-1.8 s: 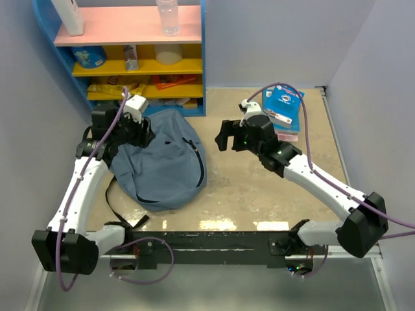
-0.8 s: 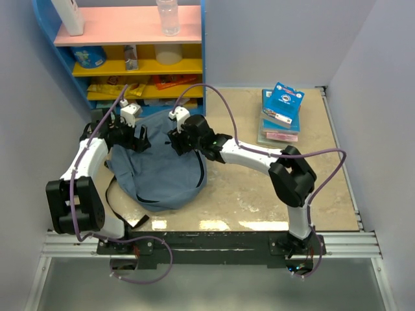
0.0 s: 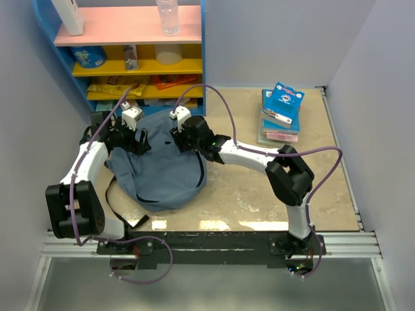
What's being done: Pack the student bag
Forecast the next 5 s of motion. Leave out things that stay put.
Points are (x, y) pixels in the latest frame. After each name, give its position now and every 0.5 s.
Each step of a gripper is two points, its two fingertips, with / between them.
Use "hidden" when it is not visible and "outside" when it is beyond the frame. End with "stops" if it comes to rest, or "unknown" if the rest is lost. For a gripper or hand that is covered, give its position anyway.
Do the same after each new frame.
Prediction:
robot's left gripper: (135, 139)/(150, 148) (135, 140)/(150, 149) (135, 141)/(150, 150) (156, 127)/(170, 141) (175, 119)/(186, 134) (182, 124)/(188, 132) stops
robot's right gripper: (176, 142)/(184, 136) (179, 143)/(186, 137) (185, 141)/(185, 141) (190, 136)/(190, 136) (196, 148)/(196, 148) (191, 148)/(207, 141) (195, 155)/(206, 151) (196, 152)/(197, 151) (198, 151)/(198, 151) (195, 155)/(205, 151) (198, 156)/(198, 156)

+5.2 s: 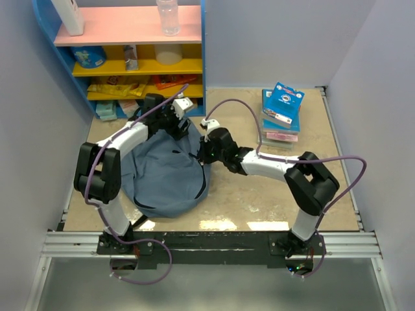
blue-grey backpack: (165, 168) (178, 161) (179, 162) (182, 159) (179, 159) (170, 161) (174, 174) (176, 173) (179, 170) (180, 167) (186, 174)
robot's left gripper: (178, 120)/(188, 133) (191, 119)/(198, 137) (200, 119)/(200, 140) (208, 128)/(206, 135) (208, 132)/(208, 132) (177, 124)/(177, 124) (167, 120)/(170, 140) (206, 132)/(202, 151) (216, 137)/(216, 137) (209, 128)/(209, 128) (192, 126)/(192, 126)
robot's right gripper: (199, 154)/(199, 154) (212, 141)/(212, 141) (214, 146)/(214, 146) (214, 146)/(214, 146) (220, 145)/(220, 145) (227, 148)/(227, 148) (223, 148)/(223, 148) (221, 143)/(221, 143) (221, 143)/(221, 143) (232, 143)/(232, 143) (238, 139)/(238, 139)

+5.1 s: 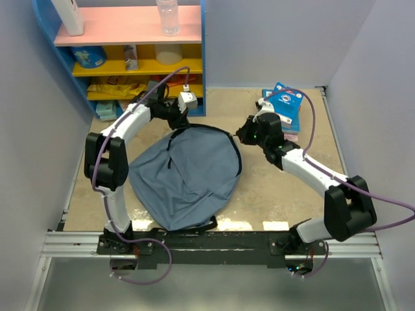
blue-grey backpack: (187, 176) (192, 180) (191, 181) (191, 182) (191, 181) (190, 176) (190, 172) (194, 180) (197, 178) (199, 177) (200, 175)
robot's left gripper: (188, 126)/(188, 126) (183, 116)/(188, 134) (217, 127)/(214, 146) (227, 127)/(224, 140) (225, 136)/(225, 137) (219, 127)/(219, 127) (206, 117)/(206, 117) (219, 110)/(217, 130) (239, 140)/(233, 154) (239, 144)/(239, 144) (240, 136)/(240, 136)
robot's right gripper: (239, 132)/(239, 132) (232, 136)/(232, 136) (228, 138)/(228, 138) (227, 137)/(227, 137) (229, 136)/(229, 136) (239, 142)/(239, 142) (244, 151)/(244, 151) (245, 157)/(245, 157) (244, 155)/(244, 155) (244, 153)/(244, 153) (239, 162)/(239, 162)

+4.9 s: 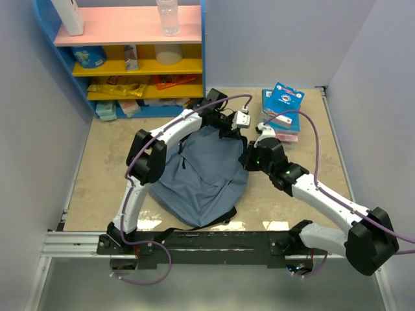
blue-grey backpack: (201, 176) (198, 175) (196, 173) (194, 171) (192, 168) (185, 167) stops
robot's left gripper: (240, 137)/(240, 137) (240, 135)/(240, 135) (235, 118)/(236, 136) (168, 77)/(182, 94) (149, 84)/(165, 97) (120, 84)/(139, 95) (166, 121)/(176, 131) (173, 147)/(182, 158) stops
robot's right gripper: (240, 159)/(240, 159) (229, 178)/(229, 178) (213, 182)/(232, 179) (200, 198)/(203, 194) (183, 224)/(185, 219) (143, 207)/(150, 194) (193, 143)/(210, 138) (210, 174)/(229, 174) (215, 174)/(234, 175) (217, 175)/(236, 176) (219, 167)/(226, 168)

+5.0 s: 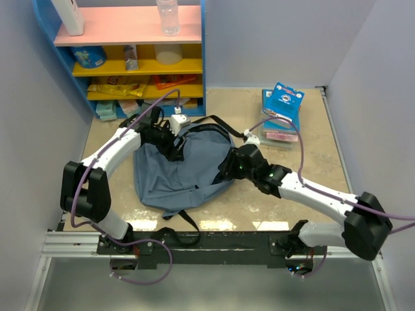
blue-grey backpack: (183, 168) (183, 168) (183, 168) (183, 168) (181, 168) (177, 170) (171, 171) stops
robot's left gripper: (174, 148)/(183, 159) (179, 147)/(188, 159) (180, 147)/(188, 160) (179, 146)/(187, 159) (178, 146)/(187, 159) (176, 134)/(189, 147) (165, 137)/(177, 144) (176, 147)/(186, 154) (184, 151)/(184, 151) stops
robot's right gripper: (219, 167)/(226, 168) (218, 166)/(230, 168) (220, 170)/(233, 174) (220, 174)/(233, 178) (222, 172)/(222, 172) (185, 167)/(185, 167) (169, 176)/(169, 176) (166, 178)/(166, 178) (166, 178)/(179, 167) (239, 109)/(259, 114) (277, 105)/(295, 116)

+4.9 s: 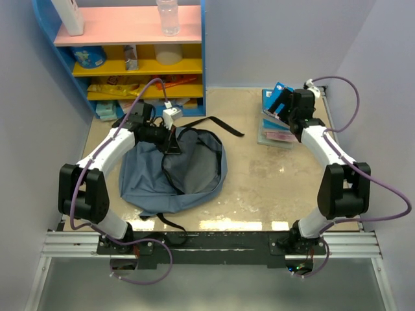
blue-grey backpack: (172, 172) (171, 173) (170, 177) stops
bright blue paperback book: (283, 104) (283, 104) (283, 104) (282, 105) (282, 106) (278, 114) (284, 121) (285, 122) (285, 125) (242, 134) (228, 129)
robot's left gripper: (181, 152)/(182, 152) (182, 154)/(182, 154) (182, 158)/(182, 158) (182, 160)/(182, 160) (181, 161)/(182, 161) (181, 161)/(181, 161) (181, 161)/(181, 161) (181, 162)/(181, 162) (180, 162)/(181, 162) (179, 160)/(179, 160) (178, 157)/(178, 157)
robot's right gripper: (272, 107)/(289, 118) (292, 101)/(308, 115) (299, 102)/(310, 116) (295, 97)/(302, 107) (296, 96)/(299, 100) (298, 105)/(299, 108) (306, 117)/(307, 121) (301, 115)/(305, 125) (302, 116)/(303, 120) (253, 118)/(254, 120) (241, 110)/(242, 112)

